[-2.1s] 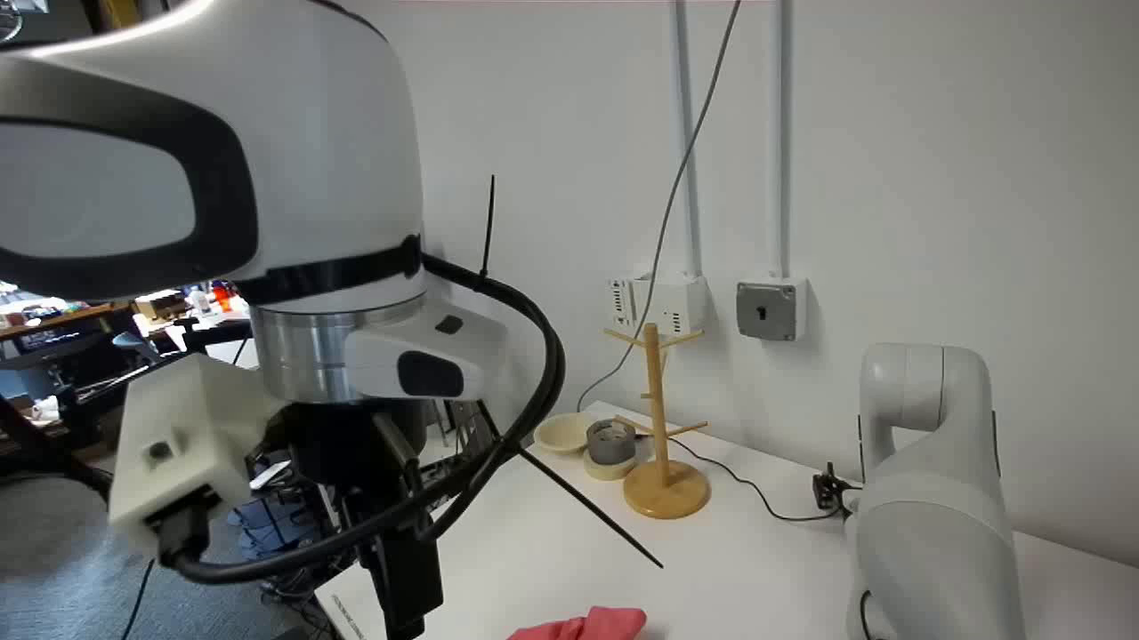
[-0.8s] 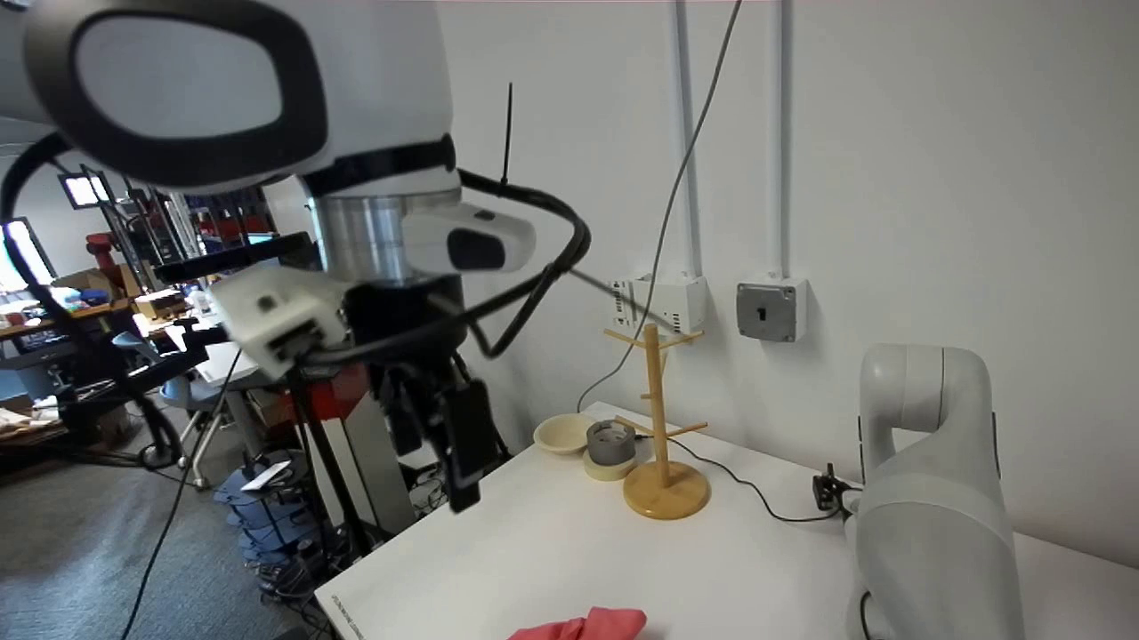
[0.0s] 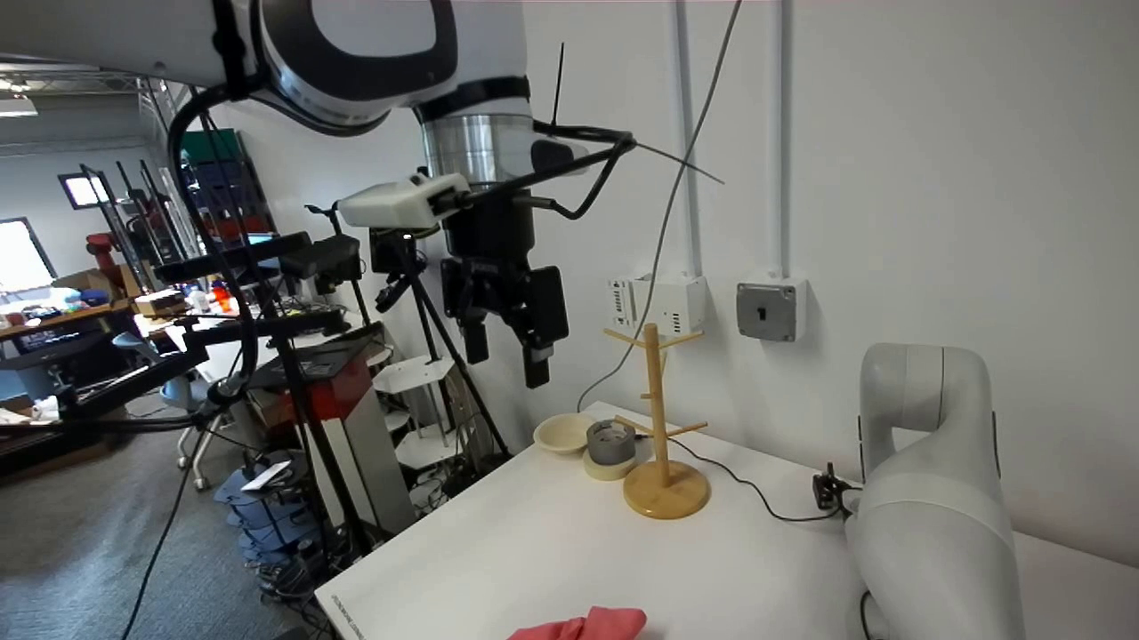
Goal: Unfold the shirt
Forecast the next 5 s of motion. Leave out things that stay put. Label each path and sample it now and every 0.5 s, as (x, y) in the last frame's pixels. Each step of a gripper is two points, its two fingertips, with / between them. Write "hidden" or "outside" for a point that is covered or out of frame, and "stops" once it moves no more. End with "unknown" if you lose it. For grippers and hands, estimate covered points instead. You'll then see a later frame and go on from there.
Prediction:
red shirt: (584, 628) (584, 628) (584, 628) (584, 628) (584, 628) (584, 628) hidden hidden (576, 616) (567, 604) (566, 601)
gripper: (539, 384)/(484, 364) (590, 450)/(543, 429) (597, 519)/(560, 488) (591, 542)/(554, 507) outside/(524, 599) outside outside outside outside/(567, 631) (596, 635)/(554, 601) (589, 627)/(542, 599)

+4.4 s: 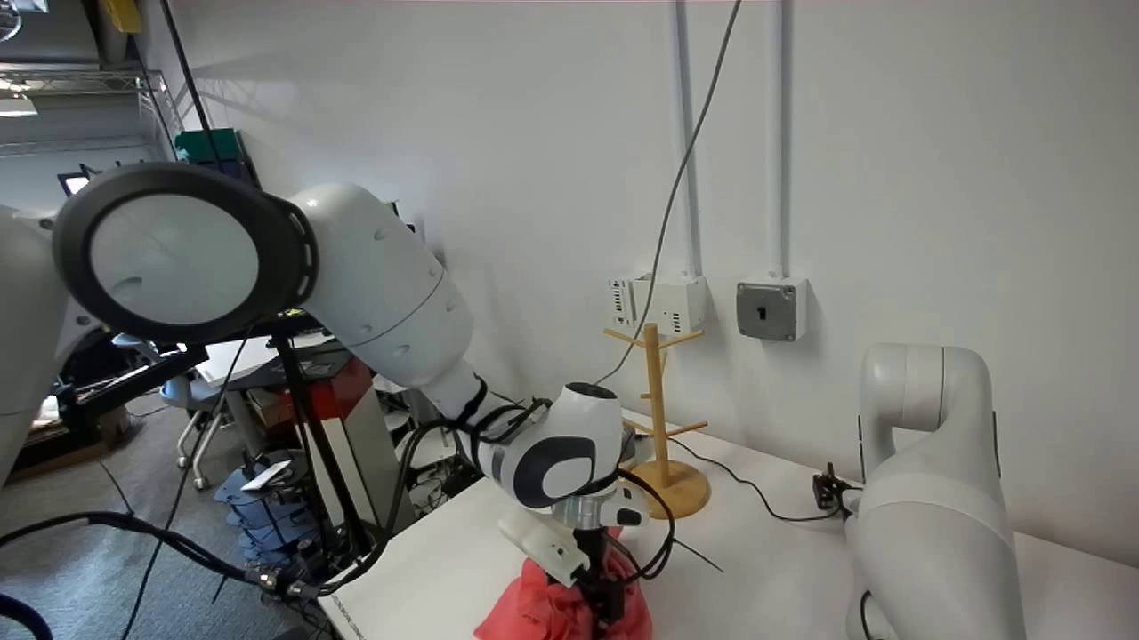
red shirt: (568, 604) (566, 601) (565, 598) (564, 596) (564, 596) (564, 596) (564, 596) (564, 595) (562, 585) (559, 575) (557, 574)
gripper: (598, 636)/(556, 600) (590, 631)/(545, 602) (577, 601)/(529, 576) (560, 598)/(512, 572) (569, 608)/(522, 582) (576, 624)/(529, 596) (566, 638)/(536, 620) (554, 619)/(549, 616) (523, 555)/(518, 553) (510, 502)/(506, 502) (526, 486)/(504, 486)

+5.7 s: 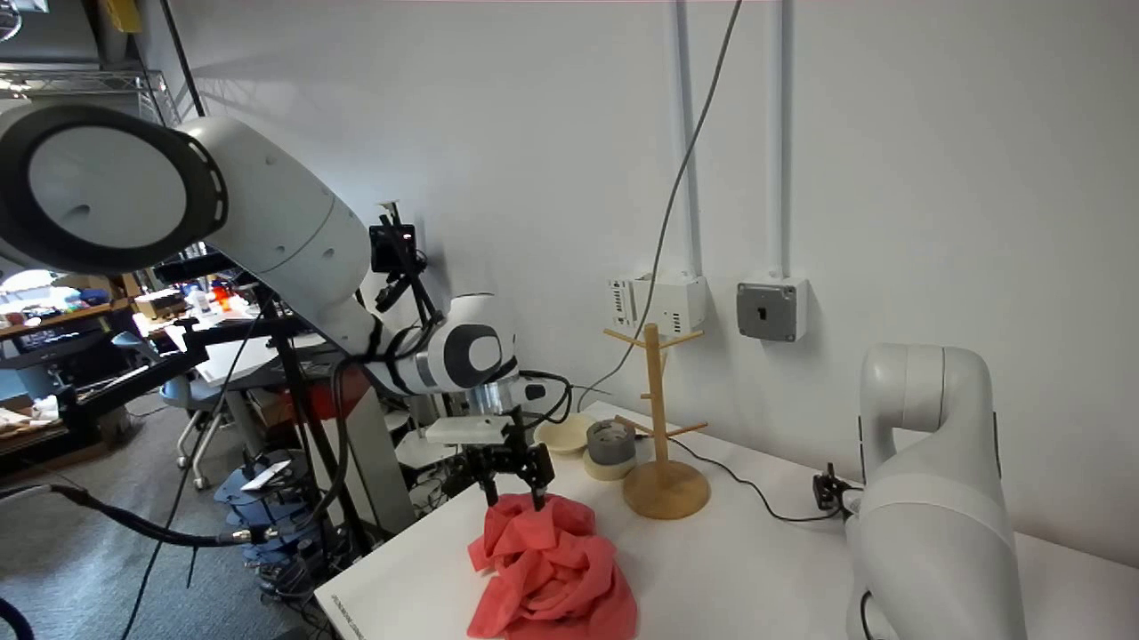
gripper: (540, 507)/(497, 503) (520, 536)/(477, 531) (505, 543)/(463, 536) (506, 535)/(482, 531) (501, 528)/(499, 528) (519, 493)/(517, 493) (528, 457)/(527, 458) (541, 451)/(529, 457) (554, 475)/(520, 486) (574, 484)/(536, 485) (573, 498)/(540, 480)

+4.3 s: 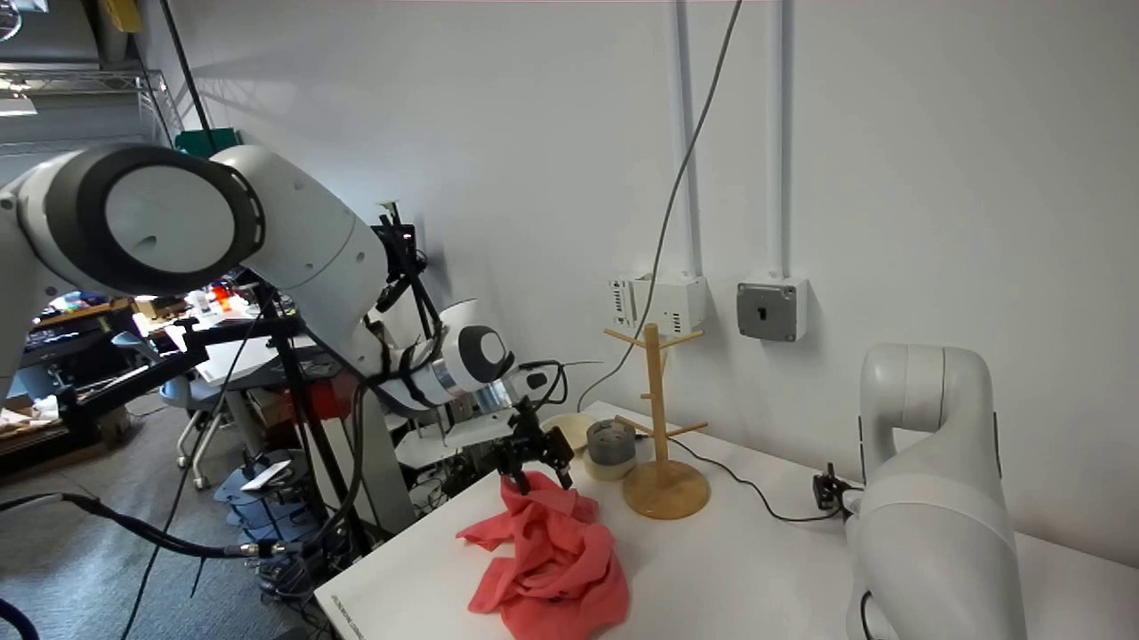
gripper: (567, 485)/(529, 491) (575, 492)/(540, 480) (567, 508)/(541, 482) (561, 519)/(542, 487) (560, 512)/(551, 492) (554, 486)/(553, 484) (530, 462)/(527, 459) (513, 480)/(495, 467) (510, 494)/(480, 481) (543, 513)/(506, 508) (547, 551)/(522, 547)

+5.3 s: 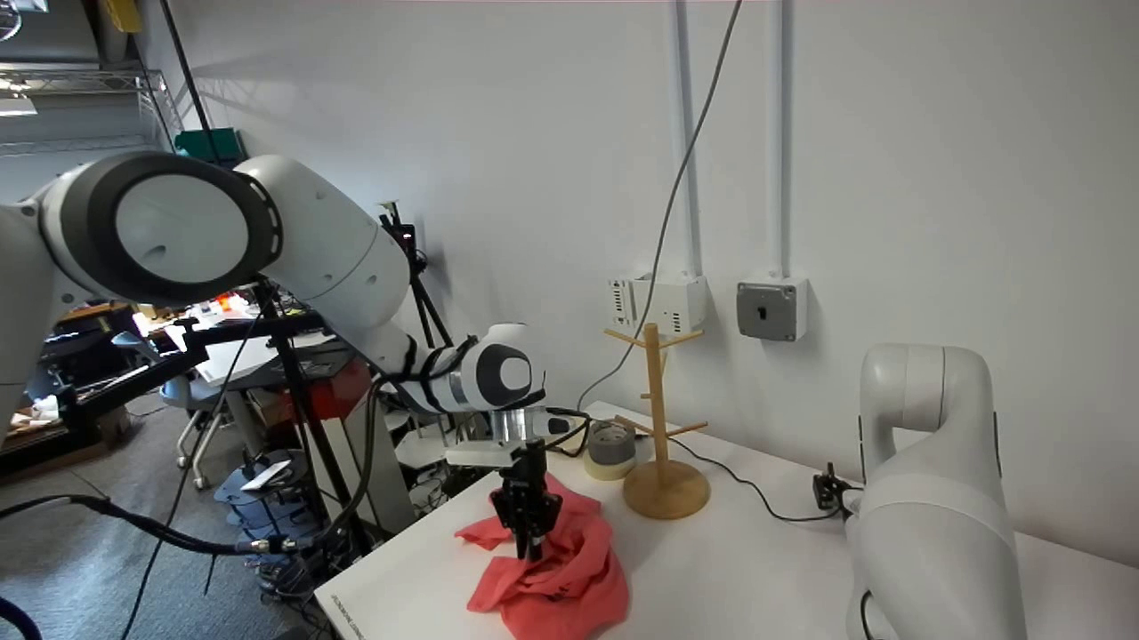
red shirt: (548, 556) (548, 556) (548, 559) (547, 563) (550, 564) (556, 560) (568, 554) (574, 546) (581, 539) stops
gripper: (538, 559)/(526, 556) (530, 564)/(529, 564) (517, 595)/(517, 595) outside (505, 628)/(504, 628) (582, 543)/(581, 543) (639, 490)/(638, 491) (669, 450)/(669, 451) (681, 421)/(681, 421) (679, 423)/(680, 424) (666, 442)/(671, 439)

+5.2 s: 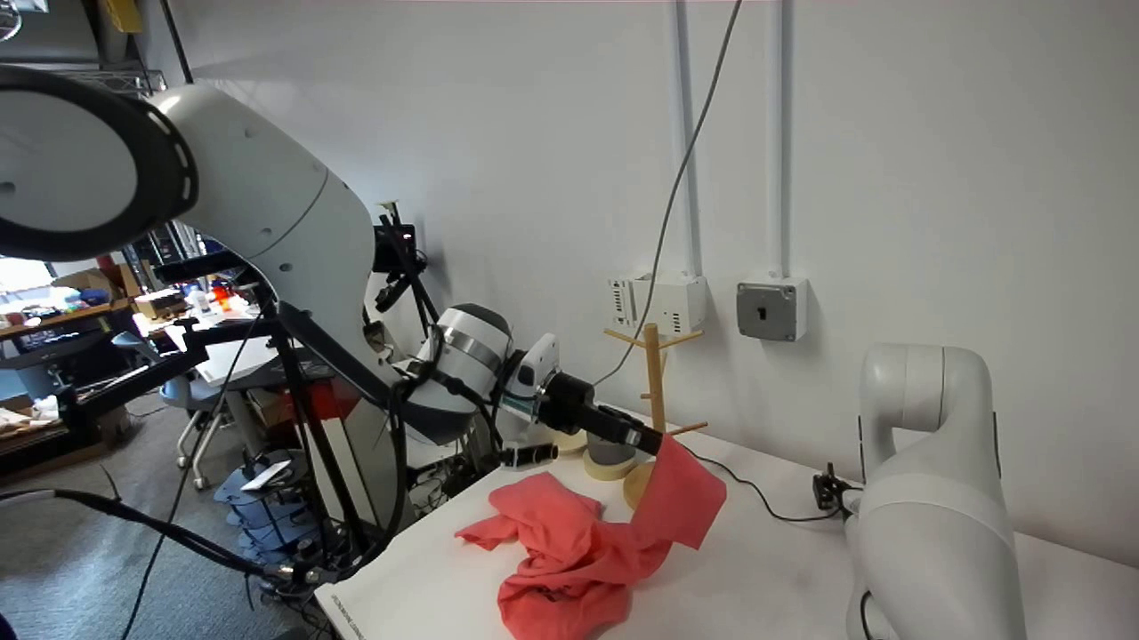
red shirt: (586, 544) (593, 553) (609, 565) stops
gripper: (660, 445)/(666, 441) (646, 470)/(648, 463) (634, 490)/(617, 477) (646, 569)/(616, 538) (581, 569)/(549, 532) (566, 564)/(534, 526) (557, 558)/(525, 526) (564, 562)/(532, 533) (574, 570)/(544, 542) (571, 575)/(553, 557) (566, 559)/(565, 558)

